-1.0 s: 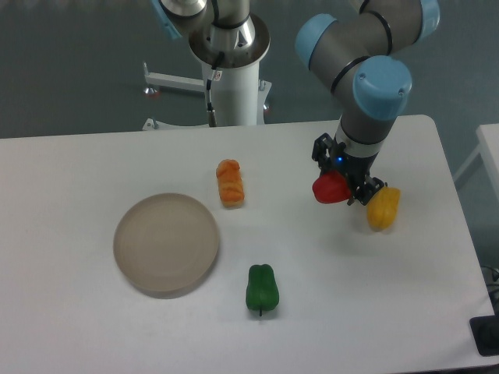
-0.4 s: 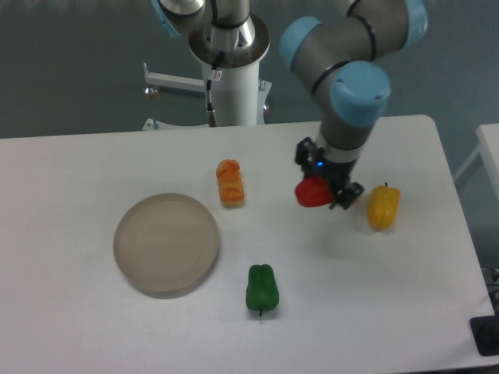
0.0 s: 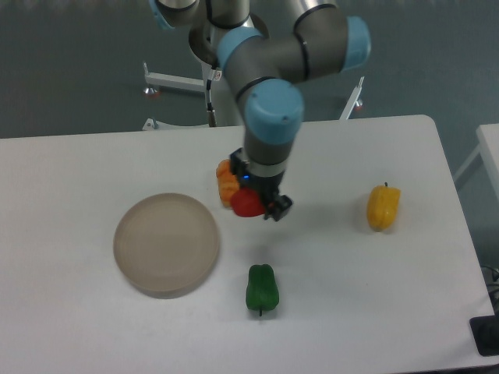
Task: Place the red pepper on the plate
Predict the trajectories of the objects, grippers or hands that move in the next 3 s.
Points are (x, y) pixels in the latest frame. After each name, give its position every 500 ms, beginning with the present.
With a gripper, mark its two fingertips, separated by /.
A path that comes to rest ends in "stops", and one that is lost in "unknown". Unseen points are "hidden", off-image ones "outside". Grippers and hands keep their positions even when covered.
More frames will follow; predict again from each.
red bell pepper: (250, 203) (186, 213) (144, 243) (143, 258) stops
gripper: (260, 210)/(251, 200) (197, 221)/(189, 211) (160, 254)/(142, 235) (171, 258)/(144, 229) (252, 236)/(216, 210) (308, 218)/(275, 190) (351, 194)/(320, 165)

